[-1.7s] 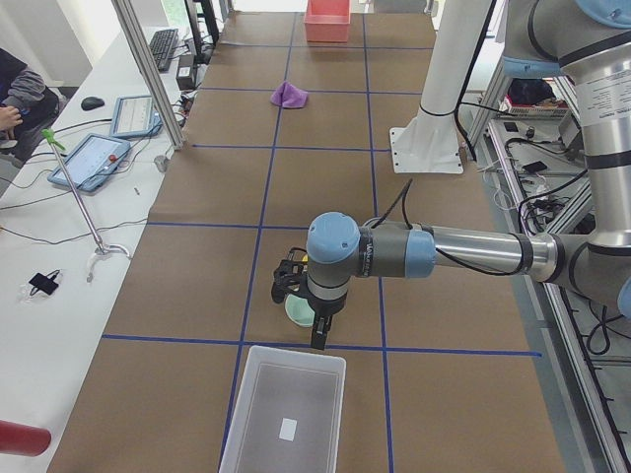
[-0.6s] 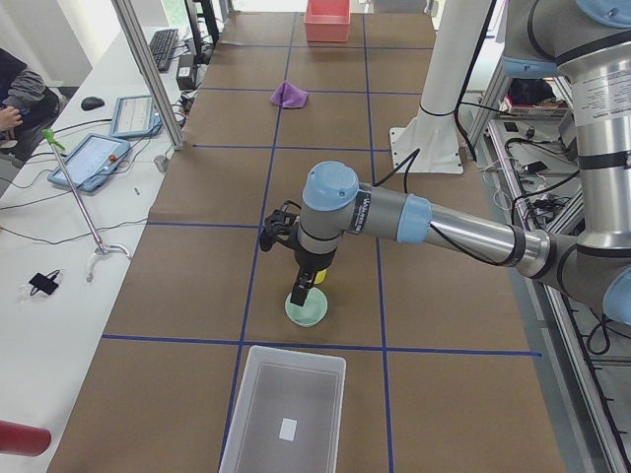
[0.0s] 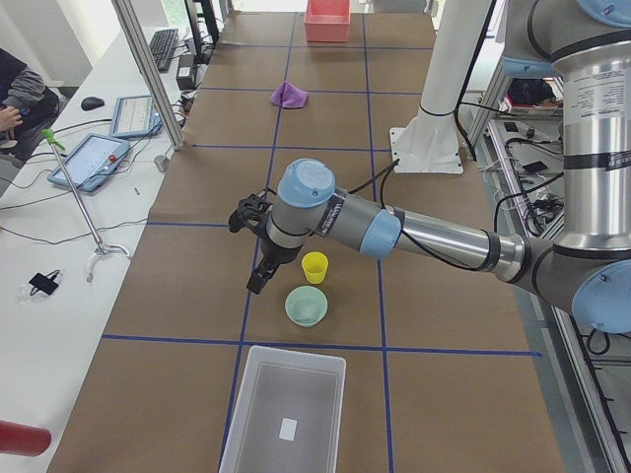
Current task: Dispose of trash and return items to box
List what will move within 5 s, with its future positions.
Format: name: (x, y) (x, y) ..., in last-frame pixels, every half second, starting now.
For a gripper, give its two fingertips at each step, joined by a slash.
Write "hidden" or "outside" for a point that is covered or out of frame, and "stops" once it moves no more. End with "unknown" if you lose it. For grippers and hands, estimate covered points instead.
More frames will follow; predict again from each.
yellow cup: (314, 267) (314, 267) (314, 267) (314, 267) (314, 267) (314, 267) (315, 264) (316, 260) (310, 270) (293, 317) (283, 346)
robot's left gripper: (257, 290)/(279, 262) (258, 284)/(281, 258) (280, 276)/(298, 251) (284, 284)/(296, 258) (290, 286)/(300, 261) (297, 284)/(305, 265) (308, 278)/(308, 277) (312, 263)/(313, 262) (303, 279)/(303, 278) (281, 314)/(282, 313) (270, 378)/(270, 378)

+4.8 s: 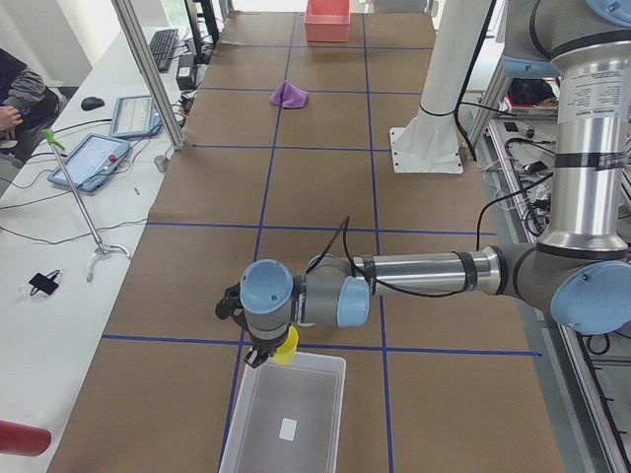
yellow cup: (283, 346) hidden hidden hidden (277, 382) stops
robot's left gripper: (271, 355)/(271, 354) (275, 397)/(276, 396) (274, 406)/(275, 406) (274, 396)/(274, 395) (270, 388)/(274, 382) (247, 374)/(268, 344) (240, 329)/(261, 299) (261, 314)/(278, 288) (277, 330)/(293, 304) (290, 330)/(306, 307) (300, 315)/(303, 310)

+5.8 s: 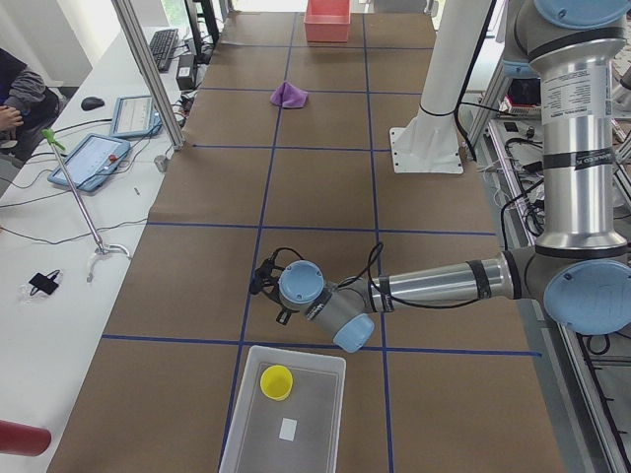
pale green bowl: hidden hidden (299, 341) hidden (281, 432) (290, 435) (293, 438) (292, 441) stops
robot's left gripper: (290, 306)/(291, 306) (284, 328)/(284, 327) (278, 386)/(279, 385) (265, 442)/(266, 441) (264, 461)/(265, 460) (276, 463)/(277, 462) (278, 462)/(280, 459) (248, 454)/(268, 425) (233, 394)/(252, 354) (305, 344)/(311, 306) (332, 344)/(334, 307)

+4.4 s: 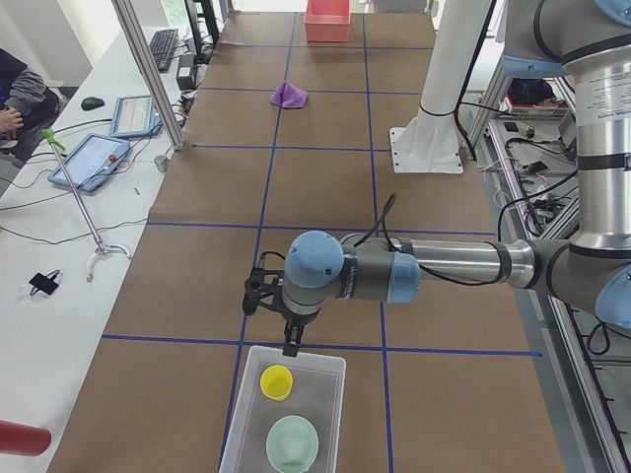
purple cloth: (289, 96) (289, 96) (289, 96) (289, 96) (289, 96) (289, 96) (283, 88) (277, 80) (272, 70) (284, 39) (296, 8)
robot's left gripper: (288, 347)/(296, 309) (330, 344)/(332, 307) (332, 346)/(334, 309) (329, 344)/(331, 307) (330, 345)/(333, 308) (331, 346)/(333, 308) (330, 346)/(332, 308) (330, 346)/(332, 309) (334, 352)/(335, 315) stops
robot's right gripper: (319, 5)/outside (316, 6)/outside (309, 29)/(312, 21) (295, 71)/(300, 62) (292, 90)/(297, 80) (289, 93)/(292, 87) (286, 92)/(289, 88) (284, 86)/(284, 85) (274, 61)/(274, 61) (278, 19)/(278, 19) outside

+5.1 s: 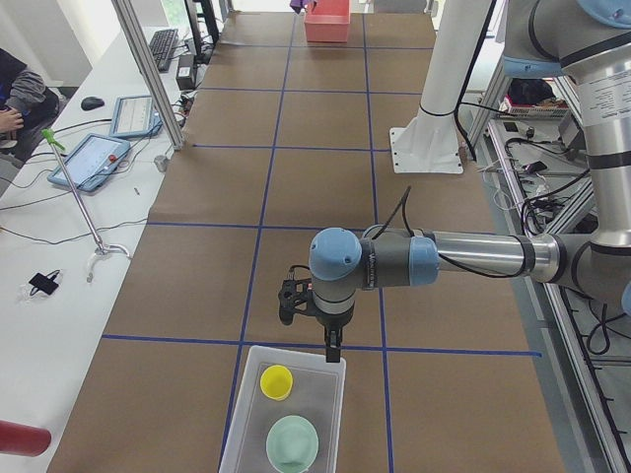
purple cloth: (298, 2) (309, 5) (320, 7) (326, 11) (326, 16) stops
robot's right gripper: outside outside outside (326, 5)/(326, 4) (315, 2)/outside (305, 7)/outside (308, 12)/(310, 4) (317, 14)/(319, 5) (321, 15)/(323, 5) stops

